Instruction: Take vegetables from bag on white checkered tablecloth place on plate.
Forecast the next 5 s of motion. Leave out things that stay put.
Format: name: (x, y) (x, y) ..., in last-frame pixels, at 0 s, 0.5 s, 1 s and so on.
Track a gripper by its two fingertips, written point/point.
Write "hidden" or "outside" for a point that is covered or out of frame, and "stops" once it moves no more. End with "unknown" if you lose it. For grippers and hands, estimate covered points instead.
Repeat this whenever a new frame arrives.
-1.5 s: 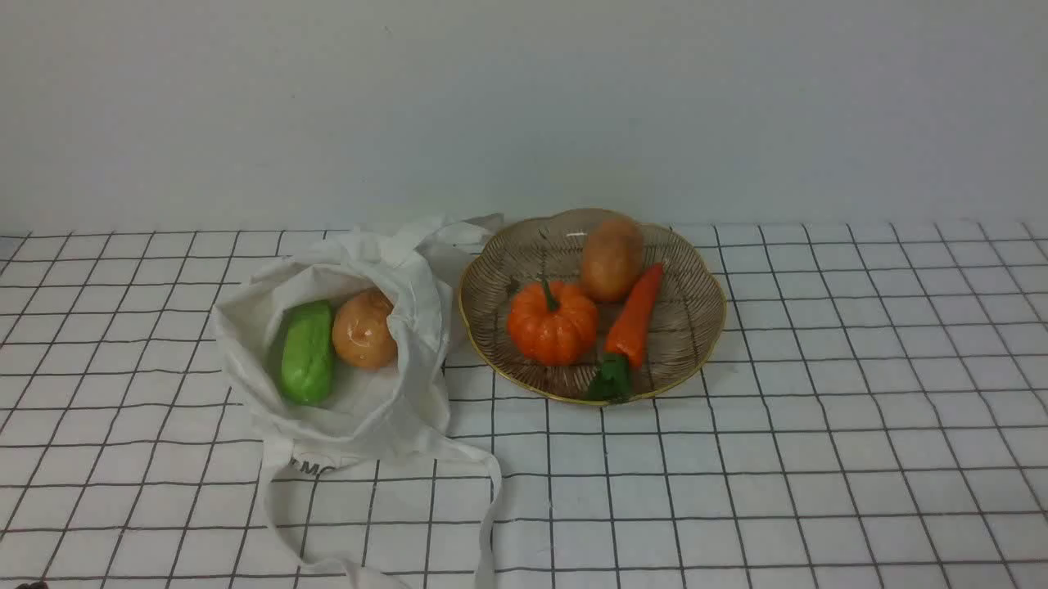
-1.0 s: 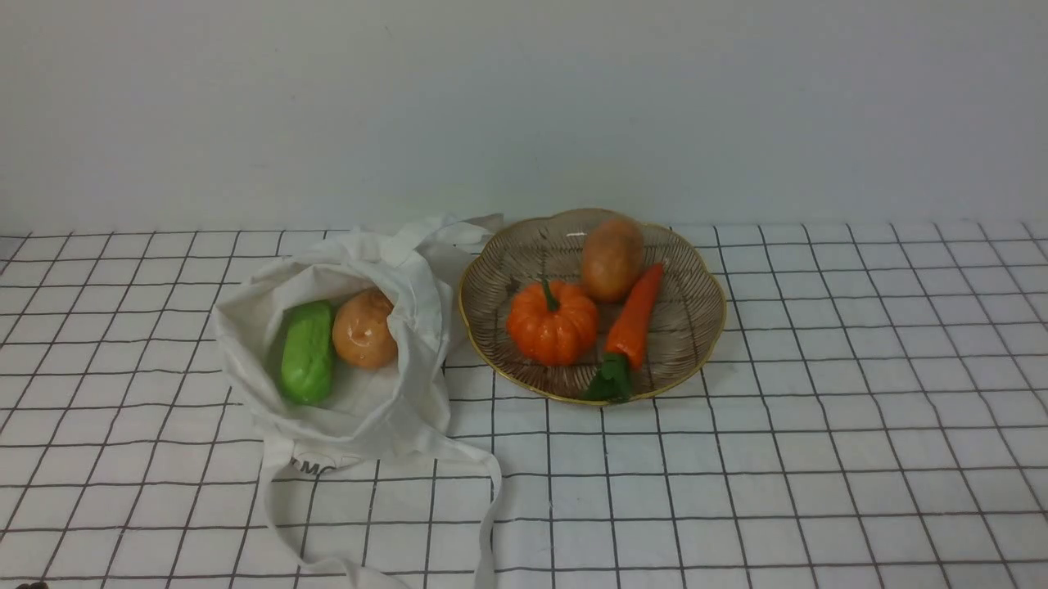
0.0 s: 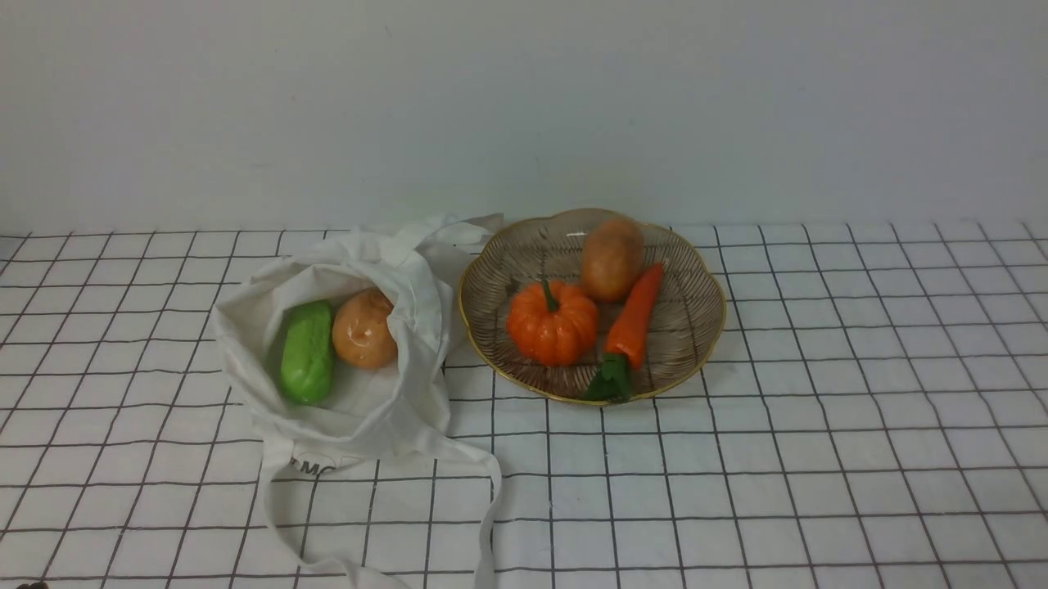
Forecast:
green cucumber: (306, 352) (306, 352) (306, 352) (306, 352) (306, 352) (306, 352) (306, 352) (349, 326) (401, 293) (454, 260) (606, 218)
robot's left gripper: outside outside (127, 578)/(127, 578) (130, 472)/(130, 472) (310, 377)/(310, 377) (306, 375)/(309, 375) (280, 352)/(337, 354) (280, 368)/(327, 373) (263, 344)/(315, 351) (382, 329)/(432, 327) (587, 257)/(633, 264)

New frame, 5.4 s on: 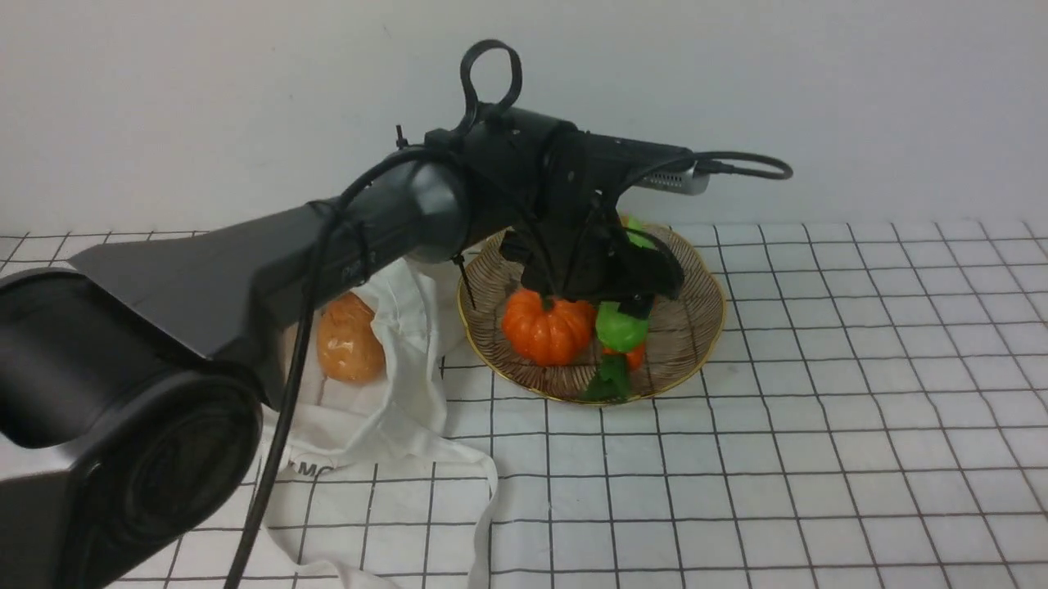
green cucumber: (627, 290) (646, 295) (657, 298) stops
robot's left gripper: (588, 294)/(647, 308) (577, 189)/(638, 209) outside (242, 324)/(242, 324) (271, 522)/(271, 522) (193, 504)/(193, 504) (48, 557)/(48, 557) outside outside stops

